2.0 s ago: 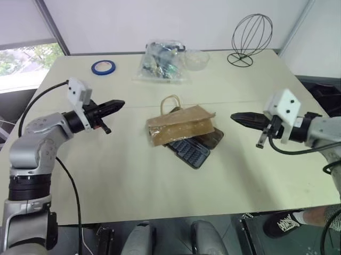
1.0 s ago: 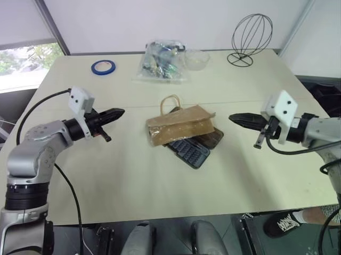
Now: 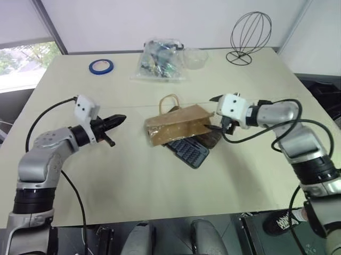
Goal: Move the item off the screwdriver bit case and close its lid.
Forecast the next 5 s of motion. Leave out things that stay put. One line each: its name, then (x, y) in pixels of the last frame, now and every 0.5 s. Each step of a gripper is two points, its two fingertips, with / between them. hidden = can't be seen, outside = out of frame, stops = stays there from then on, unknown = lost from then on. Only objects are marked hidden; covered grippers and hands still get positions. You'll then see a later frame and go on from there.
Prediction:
brown paper bag: (180, 124) (178, 120) (176, 115) (251, 96) (297, 99) (294, 113) stops
left gripper: (126, 116)/(126, 118) (124, 118)/(124, 120) (123, 120)/(123, 122) (126, 121)/(126, 123) (128, 121)/(128, 123) (128, 123)/(128, 125) (130, 121)/(130, 123) (132, 118)/(132, 121) (133, 120)/(133, 122) (133, 121)/(133, 123) (131, 123)/(131, 125)
right gripper: (209, 100)/(204, 125) (204, 108)/(201, 122) (200, 117)/(199, 119) (266, 107)/(265, 109) (301, 111)/(300, 113) (296, 127)/(295, 130) (280, 107)/(266, 120) (251, 87)/(232, 105) (226, 110)/(212, 124) (222, 120)/(209, 132) (215, 127)/(208, 134)

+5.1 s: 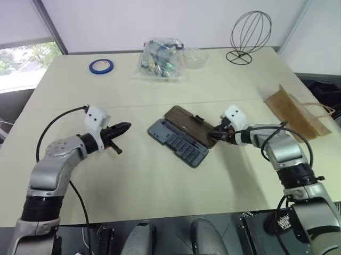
screwdriver bit case: (185, 137) (183, 139) (176, 143) (170, 150) (168, 154) stops
left gripper: (131, 123)/(131, 125) (129, 122)/(129, 124) (129, 120)/(129, 123) (128, 121)/(128, 123) (128, 121)/(128, 123) (132, 126)/(132, 128) (151, 150)/(151, 152) (148, 169)/(148, 171) (150, 168)/(150, 170) stops
right gripper: (214, 129)/(208, 134) (212, 130)/(210, 132) (200, 123)/(199, 125) (188, 123)/(188, 125) (185, 124)/(185, 129) (190, 115)/(188, 136) (200, 103)/(190, 125) (197, 106)/(188, 127) (188, 112)/(183, 135) (184, 120)/(181, 135) (184, 128)/(183, 134)

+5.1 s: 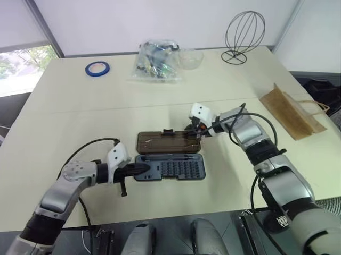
left gripper: (150, 166)/(150, 168) (148, 164)/(148, 167) (148, 164)/(148, 166) (148, 163)/(148, 165) (148, 162)/(148, 164) (147, 159)/(147, 161) (148, 153)/(148, 155) (142, 138)/(142, 140) (134, 121)/(134, 123) (139, 126)/(139, 128) (145, 133)/(145, 135)
right gripper: (184, 129)/(183, 134) (184, 131)/(183, 134) (185, 130)/(183, 138) (186, 131)/(185, 137) (187, 131)/(186, 133) (186, 127)/(186, 129) (184, 124)/(184, 126) (184, 124)/(184, 126) (184, 125)/(184, 127) (183, 125)/(183, 129) (183, 122)/(184, 134)

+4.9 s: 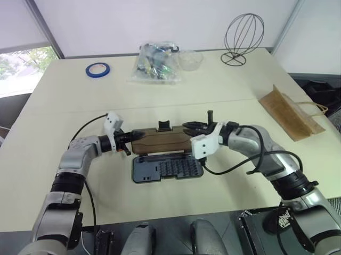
screwdriver bit case: (167, 154) (169, 155) (170, 157) (171, 163) (172, 167) (172, 167) (172, 167) (171, 165) (169, 163) stops
left gripper: (145, 133)/(145, 135) (147, 131)/(147, 133) (149, 131)/(149, 133) (149, 134)/(149, 137) (156, 136)/(156, 138) (164, 139)/(164, 141) (173, 142)/(173, 144) (173, 144)/(173, 147) (172, 144)/(171, 146) (169, 143)/(169, 146) (165, 140)/(164, 142)
right gripper: (182, 124)/(183, 131) (212, 111)/(209, 132) (232, 105)/(224, 131) (225, 111)/(215, 133) (209, 131)/(203, 142) (194, 157)/(191, 164) (180, 183)/(180, 185) (171, 179)/(171, 181) (166, 175)/(166, 177) (165, 172)/(165, 174) (201, 160)/(201, 162)

